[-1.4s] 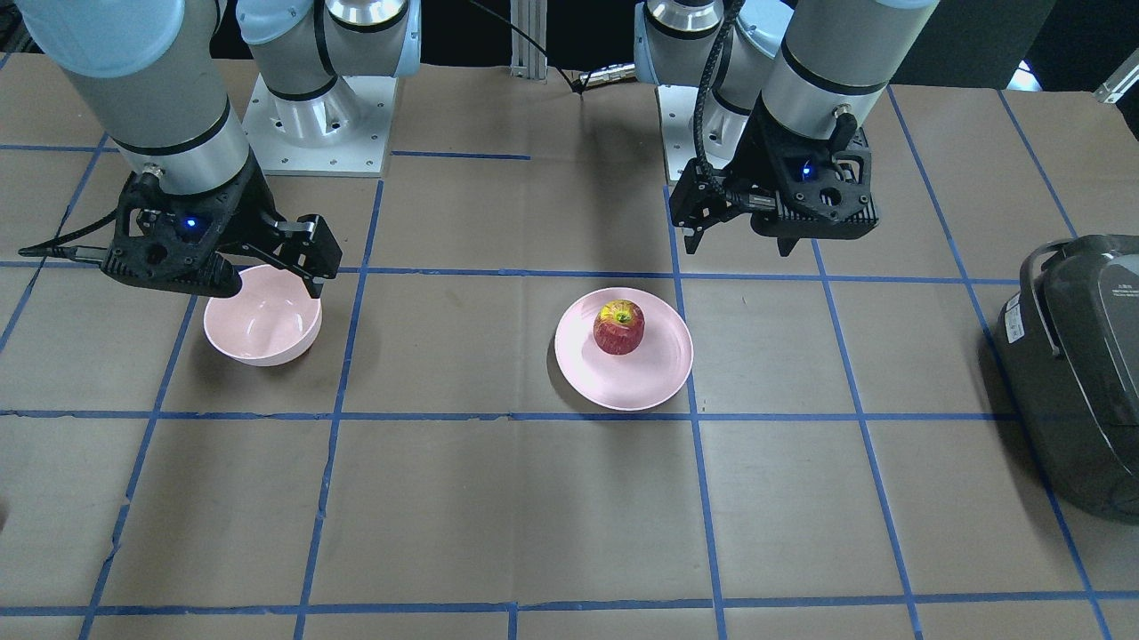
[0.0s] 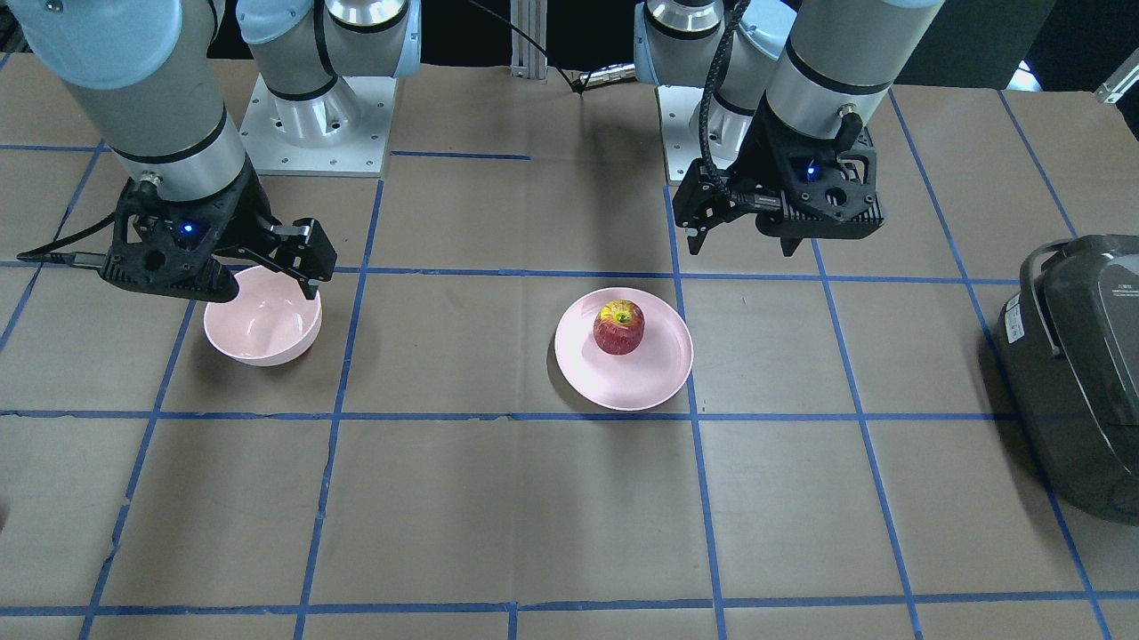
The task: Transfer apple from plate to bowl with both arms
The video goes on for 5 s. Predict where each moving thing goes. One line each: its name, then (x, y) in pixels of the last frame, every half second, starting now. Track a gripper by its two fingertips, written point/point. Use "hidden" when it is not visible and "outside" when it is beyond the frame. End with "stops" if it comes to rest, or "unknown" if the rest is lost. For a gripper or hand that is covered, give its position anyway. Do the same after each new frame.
pink bowl: (263, 316) (263, 316) (263, 316) (298, 317) (344, 318) (388, 319) (420, 320) stops
robot's left gripper: (780, 248)/(696, 247) (774, 251)/(692, 250) (759, 258)/(681, 262) (696, 279)/(628, 289) (654, 307)/(592, 316) (646, 319)/(585, 321) (649, 326)/(589, 321) (646, 342)/(588, 337) (638, 343)/(599, 338) (642, 330)/(603, 327) (602, 318)/(561, 322)
robot's right gripper: (303, 293)/(216, 282) (226, 322)/(149, 317) (239, 329)/(176, 325) (236, 317)/(212, 315) (257, 314)/(254, 314) (333, 314)/(330, 314) (370, 315)/(367, 315) (383, 325)/(340, 323) (309, 310)/(226, 303) (274, 261)/(179, 251) (253, 258)/(156, 243)

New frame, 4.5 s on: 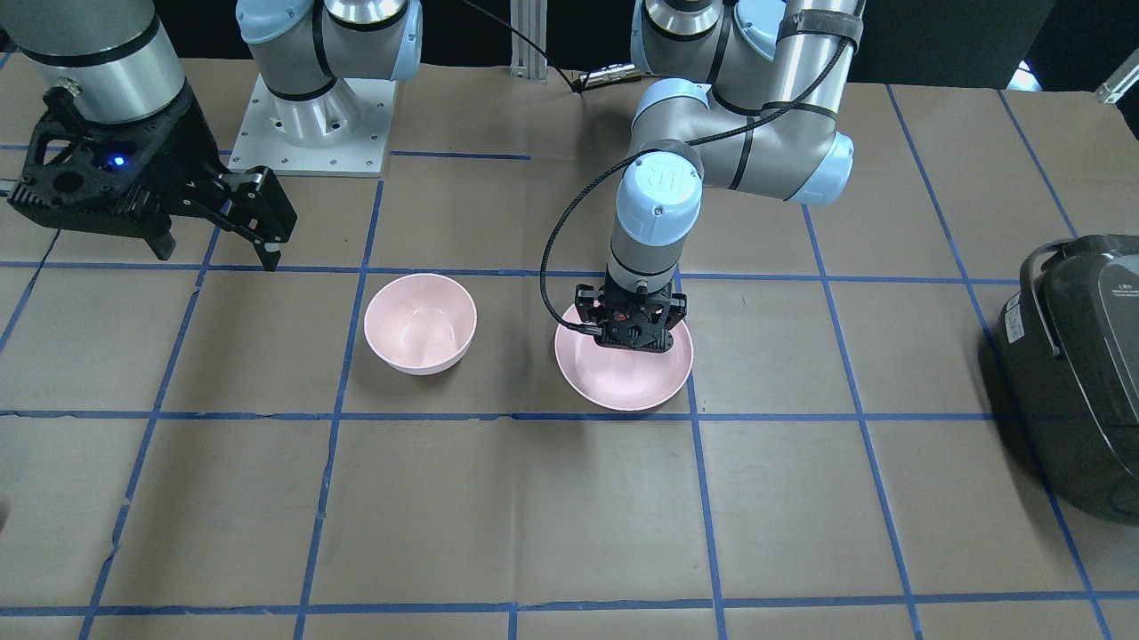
red apple: hidden hidden (557, 315) (495, 320) (433, 326) (417, 329) (415, 332) (419, 330) stops
robot's left gripper: (642, 329)/(603, 327) (601, 317)/(559, 322) (533, 315)/(492, 324) (459, 324)/(418, 336) (444, 319)/(404, 330) (446, 316)/(403, 328) (467, 306)/(397, 318) (568, 288)/(490, 291) (633, 279)/(552, 279) (689, 266)/(606, 259) (752, 228)/(670, 221)
robot's right gripper: (274, 261)/(178, 251) (251, 258)/(154, 243) (181, 253)/(75, 224) (172, 253)/(65, 223) (171, 254)/(64, 223) (171, 254)/(64, 223) (172, 253)/(65, 222) (173, 253)/(66, 223) (181, 254)/(75, 224) (252, 264)/(157, 243) (289, 270)/(199, 256)

